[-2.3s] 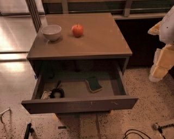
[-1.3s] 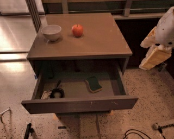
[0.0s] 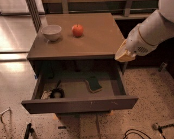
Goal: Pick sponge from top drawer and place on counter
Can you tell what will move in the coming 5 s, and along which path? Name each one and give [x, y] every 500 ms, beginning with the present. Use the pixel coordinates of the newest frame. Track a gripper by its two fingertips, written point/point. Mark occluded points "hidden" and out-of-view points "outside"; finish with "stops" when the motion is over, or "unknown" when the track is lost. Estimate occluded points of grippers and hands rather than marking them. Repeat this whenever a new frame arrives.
robot gripper with yellow fingers: [116, 56]/[116, 59] [113, 63]/[112, 65] [105, 71]/[105, 73] [99, 77]/[98, 79] [96, 78]/[96, 81] [94, 80]/[93, 82] [91, 80]/[91, 83] [92, 74]/[89, 91] [94, 72]/[89, 94] [93, 74]/[88, 94] [92, 75]/[87, 94]

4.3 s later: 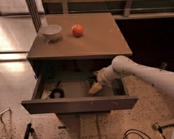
green and yellow sponge: [94, 84] [94, 84] [93, 84] [93, 84] [92, 82] [93, 72] [92, 64] [92, 58] [93, 54] [94, 49] [95, 43]
robot gripper with yellow fingers: [94, 73]/[89, 94] [92, 75]/[88, 94] [91, 75]/[87, 93] [91, 75]/[87, 92] [90, 73]/[86, 89] [90, 62]/[86, 80] [89, 53]/[85, 71] [89, 48]/[84, 66] [89, 45]/[85, 61] [91, 41]/[86, 55] [92, 37]/[87, 49]

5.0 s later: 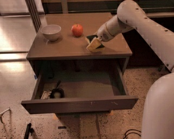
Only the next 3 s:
robot gripper with yellow fingers: [92, 37]/[87, 49] [90, 36]/[86, 48] [90, 36]/[85, 48] [90, 36]/[85, 48] [91, 35]/[85, 49] [94, 31]/[85, 51] [94, 31]/[85, 51]

